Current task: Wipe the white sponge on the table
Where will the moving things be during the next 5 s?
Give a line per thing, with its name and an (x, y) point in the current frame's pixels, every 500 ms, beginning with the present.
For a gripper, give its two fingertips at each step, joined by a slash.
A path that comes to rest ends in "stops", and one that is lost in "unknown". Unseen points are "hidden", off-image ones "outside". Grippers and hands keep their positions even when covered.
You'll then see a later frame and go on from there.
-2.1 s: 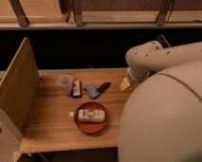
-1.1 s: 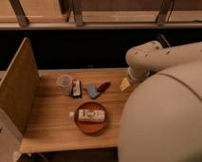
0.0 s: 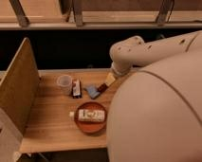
robot's right gripper: (125, 74)/(109, 88) (111, 69)/(97, 84) (100, 70)/(87, 83) (105, 69)/(92, 83) (106, 71)/(94, 86) (97, 73)/(85, 86) (97, 76)/(85, 88) (96, 77)/(85, 88) (95, 84)/(84, 94) (95, 88)/(84, 97) (91, 90)/(84, 96)

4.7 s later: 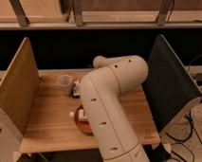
clear plastic cup: (65, 84) (65, 84) (65, 84) (65, 84) (64, 85) (61, 85) (60, 85) (60, 85) (60, 85) (58, 85) (55, 85)
black and white snack bar: (77, 89) (77, 89) (77, 89) (76, 89) (75, 89) (72, 91) (71, 92) (71, 92) (71, 92) (69, 93) (65, 94)
robot's right gripper: (94, 89)/(83, 97) (90, 91)/(86, 95) (88, 92)/(87, 93) (93, 89)/(92, 90) (89, 84)/(88, 84) (82, 87)/(81, 87) (87, 94)/(86, 94) (97, 92)/(96, 92) (91, 85)/(90, 85) (79, 84)/(78, 84) (76, 89)/(76, 90)

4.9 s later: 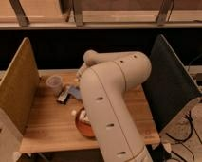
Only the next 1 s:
pale blue-white sponge cloth: (76, 93) (86, 95) (90, 95)
robot's right gripper: (75, 87)/(75, 88) (89, 91)/(88, 92) (91, 89)/(87, 93)

